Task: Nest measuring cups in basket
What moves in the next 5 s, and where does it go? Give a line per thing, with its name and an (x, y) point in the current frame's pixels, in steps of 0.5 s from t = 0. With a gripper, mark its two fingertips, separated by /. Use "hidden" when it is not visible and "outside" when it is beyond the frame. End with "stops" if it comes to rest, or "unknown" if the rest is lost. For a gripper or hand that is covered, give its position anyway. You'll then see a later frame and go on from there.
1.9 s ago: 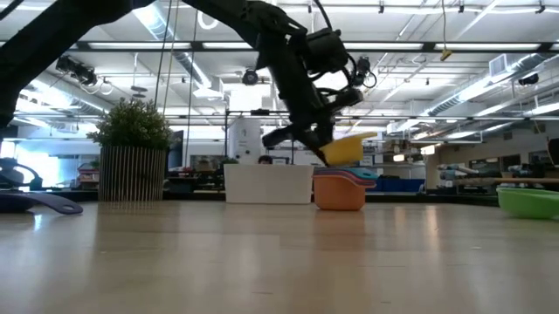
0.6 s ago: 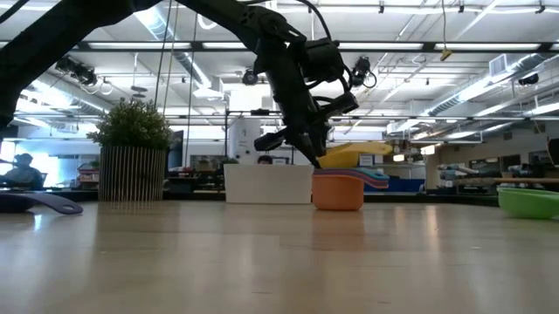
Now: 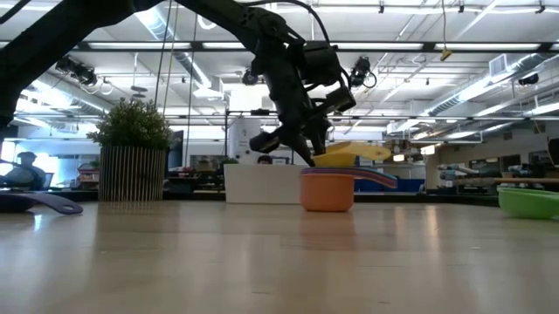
yellow measuring cup: (342, 156) (337, 154) (329, 159) (329, 158) (319, 149) (308, 140) (313, 143) (314, 141) (316, 156) (318, 171) (318, 174)
orange measuring cup: (332, 191) (334, 191) (321, 191) (321, 191) (317, 191) stops
pink measuring cup: (335, 183) (336, 183) (324, 183) (324, 183) (320, 183) stops
blue measuring cup: (336, 179) (337, 179) (325, 179) (325, 179) (321, 178) stops
robot's left gripper: (319, 171)/(325, 168) (314, 170)/(315, 169) (302, 175)/(307, 172) (301, 174)/(306, 172) (292, 157)/(294, 156) (282, 151)/(284, 151) (288, 153)/(291, 152) (288, 153)/(290, 152) (284, 153)/(297, 150) (308, 132)/(309, 131) (330, 62)/(330, 62)
robot's right gripper: outside outside outside outside outside outside outside outside outside outside (439, 26)/(439, 27)

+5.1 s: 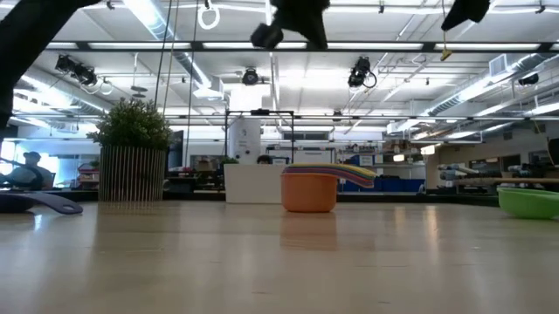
green measuring cup: (535, 202) (535, 202) (535, 202) (535, 202) (535, 202) (535, 202) (512, 199) (461, 130) (365, 94) (328, 120) (320, 145)
robot's left gripper: (324, 50)/(324, 49) (282, 26)/(282, 26) outside outside outside outside outside outside outside stops
robot's right gripper: (443, 29)/(443, 30) (459, 40)/(458, 42) (484, 74)/(484, 80) (494, 127)/(499, 130) (509, 172)/(513, 174) (533, 195)/(536, 196) (499, 199)/(500, 200) (450, 136)/(450, 137) (349, 92)/(349, 93) (315, 122)/(314, 123) (304, 147)/(303, 147)

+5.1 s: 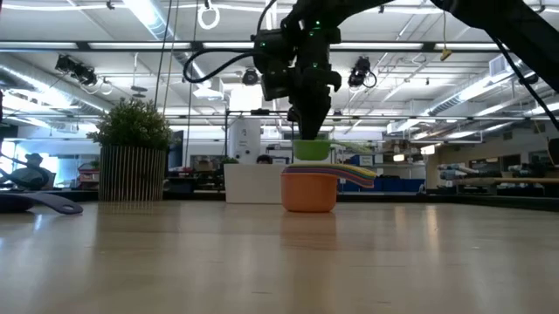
green measuring cup: (319, 149) (320, 148) (318, 170) stops
robot's left gripper: outside outside outside outside outside outside (77, 21)/(77, 21) (1, 84)/(2, 83) (17, 96)/(24, 88) (27, 124)/(34, 121) (2, 148)/(9, 149)
robot's right gripper: (306, 149)/(306, 149) (308, 149)/(307, 150) (307, 147)/(304, 149) (310, 77)/(309, 79) outside outside outside stops

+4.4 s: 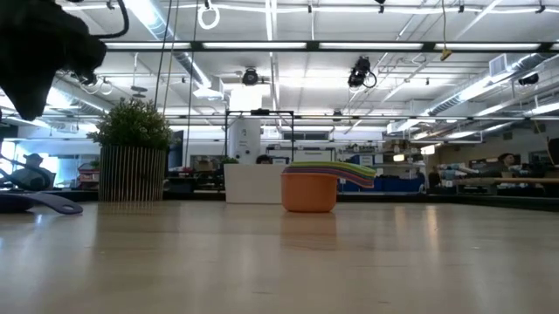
dark purple measuring cup: (26, 201) (26, 201) (26, 201) (28, 201) (32, 193) (43, 188) (63, 192) (47, 203) (41, 208) stops
robot's left gripper: (30, 119)/(37, 115) (14, 139)/(21, 139) outside outside outside (9, 197)/(9, 197) (66, 146)/(66, 146) (71, 120)/(72, 116) (31, 144)/(39, 133) (23, 193)/(30, 186) (33, 204)/(40, 199)

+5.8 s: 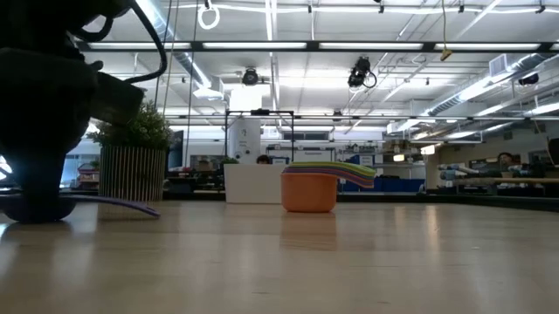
dark purple measuring cup: (52, 207) (139, 165) (226, 123) (301, 95) (333, 126) (326, 150) (318, 164) stops
robot's left gripper: (45, 217)/(46, 217) (128, 132)/(128, 131) (220, 93)/(219, 93) (290, 95)/(290, 95) (316, 129)/(316, 129) (308, 149)/(308, 149) (305, 157)/(303, 155) (285, 121)/(284, 118) (265, 126)/(265, 125) (311, 122)/(312, 121) (320, 138)/(320, 138)
robot's right gripper: outside outside outside outside outside outside outside outside (421, 36)/(421, 36) (435, 76)/(435, 76) (426, 126)/(426, 126)

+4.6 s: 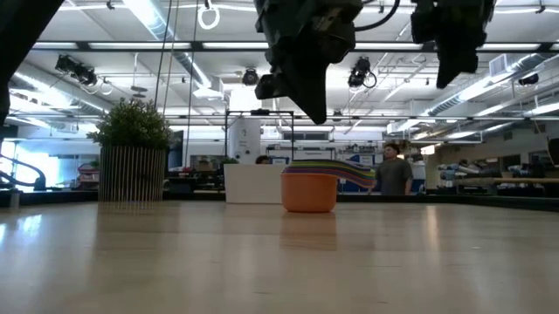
robot's left gripper: (319, 122)/(320, 122) (325, 146)/(325, 145) (333, 163)/(333, 163) (326, 166)/(326, 166) (300, 88)/(300, 88) (266, 76)/(266, 76) (259, 75)/(259, 74) (261, 79)/(261, 78) (276, 85)/(276, 79) (301, 78)/(307, 70) (303, 76)/(305, 67)
robot's right gripper: (439, 87)/(439, 88) (425, 132)/(425, 133) (422, 139)/(422, 139) (422, 136)/(422, 136) (403, 96)/(402, 97) (401, 95)/(401, 95) (430, 100)/(429, 100) stops

